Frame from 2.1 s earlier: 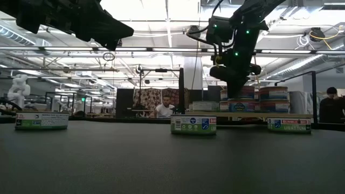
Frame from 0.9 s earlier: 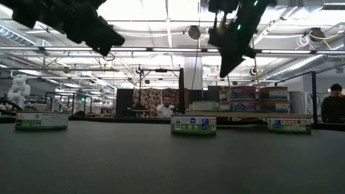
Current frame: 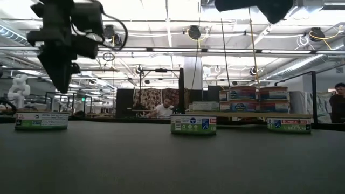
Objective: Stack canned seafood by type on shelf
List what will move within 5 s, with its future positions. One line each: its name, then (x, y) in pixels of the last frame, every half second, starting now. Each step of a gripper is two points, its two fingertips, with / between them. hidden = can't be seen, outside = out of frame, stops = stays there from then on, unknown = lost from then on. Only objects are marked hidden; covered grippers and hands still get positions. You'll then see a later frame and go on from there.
green tuna can: (42, 121) (42, 121) (42, 121) (42, 121) (43, 121) (69, 105) (116, 66) (167, 41) (198, 45) (211, 62) (200, 66)
left gripper: (65, 93)/(63, 93) (70, 104)/(68, 103) (60, 111)/(65, 109) (53, 116)/(63, 114) (54, 116)/(62, 113) (75, 100)/(83, 99) (111, 64)/(123, 62) (158, 42)/(164, 43) (190, 47)/(191, 48) (202, 63)/(203, 64) (192, 66)/(192, 67)
right gripper: (216, 5)/(220, 10) (216, 18)/(221, 24) (216, 18)/(221, 24) (216, 18)/(221, 24) (224, 6)/(229, 11) (238, 2)/(243, 7) (245, 18)/(250, 23) (234, 27)/(239, 32) (247, 25)/(250, 29) (258, 14)/(261, 17) (264, 18)/(267, 20)

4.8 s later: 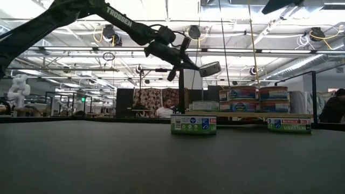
green tuna can: (210, 70) (185, 62) (163, 80) (145, 116) (132, 120) (131, 120) (131, 120) (132, 120) (143, 113) (161, 102) (175, 92)
left gripper: (202, 70)/(203, 71) (178, 60)/(177, 62) (158, 65)/(156, 67) (147, 83)/(144, 86) (139, 94)/(134, 95) (130, 108)/(122, 110) (125, 116)/(118, 117) (125, 117)/(119, 118) (136, 111)/(131, 111) (154, 99)/(149, 100) (170, 88)/(165, 89)
right gripper: (262, 11)/(265, 14) (267, 27)/(270, 30) (268, 35)/(271, 38) (266, 31)/(269, 35) (266, 31)/(269, 35) (265, 33)/(267, 36) (263, 34)/(266, 38) stops

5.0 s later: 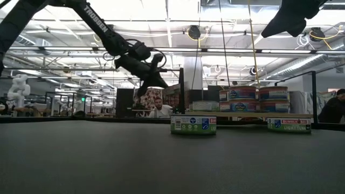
green tuna can: (175, 92) (188, 94) (197, 94) (197, 95) (198, 95) (198, 95) (199, 97) (200, 99) stops
left gripper: (170, 88)/(165, 89) (180, 92)/(175, 93) (189, 92)/(184, 94) (189, 93)/(185, 94) (190, 93)/(185, 94) (190, 93)/(185, 94) (190, 93)/(185, 94) (188, 91)/(181, 92) (178, 83)/(173, 84) (165, 82)/(161, 83) (156, 80)/(151, 81)
right gripper: (261, 34)/(264, 38) (261, 34)/(264, 38) (261, 34)/(264, 38) (261, 34)/(264, 38) (261, 34)/(264, 38) (261, 34)/(264, 38) (261, 34)/(264, 38) (261, 34)/(264, 38) (261, 34)/(264, 38) (257, 34)/(260, 38) (249, 34)/(252, 38)

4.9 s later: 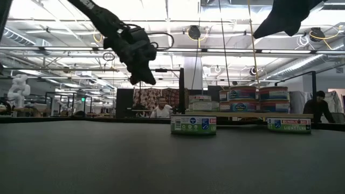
green tuna can: (194, 125) (194, 125) (194, 125) (194, 125) (194, 125) (194, 125) (194, 125) (191, 125) (187, 125) (180, 116) (172, 110)
left gripper: (155, 83)/(150, 84) (160, 66)/(154, 69) (173, 74)/(164, 78) (185, 92)/(173, 96) (187, 101)/(174, 103) (189, 109)/(175, 110) (190, 116)/(176, 116) (190, 118)/(176, 118) (190, 118)/(175, 118) (184, 108)/(171, 109) (175, 103)/(165, 105)
right gripper: (253, 35)/(256, 39) (234, 30)/(237, 33) (226, 30)/(230, 34) (226, 35)/(230, 38) (226, 39)/(230, 42) (226, 43)/(230, 46) (229, 52)/(233, 55) (232, 61)/(235, 64) (232, 67)/(236, 70) stops

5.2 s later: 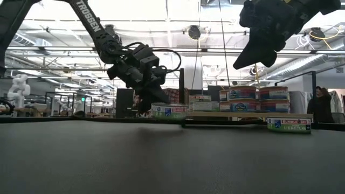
green tuna can: (169, 111) (164, 109) (165, 100) (166, 96) (165, 112) (164, 121) stops
left gripper: (172, 105)/(163, 106) (166, 103)/(158, 104) (166, 93)/(159, 95) (165, 86)/(159, 88) (160, 92)/(155, 92) (156, 100)/(150, 100) (154, 106)/(148, 107) (155, 115)/(149, 115) (158, 117)/(152, 117) stops
right gripper: (233, 66)/(236, 70) (231, 67)/(235, 71) (229, 69)/(233, 72) (228, 70)/(231, 73) (227, 71)/(231, 74) (227, 71)/(231, 74) (225, 73)/(228, 76) stops

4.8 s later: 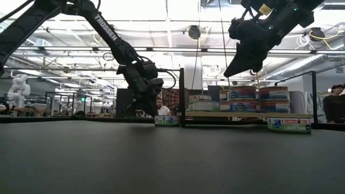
green tuna can: (167, 121) (162, 116) (155, 117) (150, 119) (149, 120) (149, 120) (149, 120) (149, 120) (151, 120) (153, 118) (157, 111)
left gripper: (159, 117)/(154, 117) (154, 114)/(149, 114) (149, 112)/(144, 113) (144, 113)/(139, 114) (145, 113)/(139, 114) (146, 113)/(139, 114) (145, 114)/(138, 115) (144, 116)/(136, 117) (146, 117)/(138, 118) (148, 115)/(141, 116) (151, 108)/(145, 110)

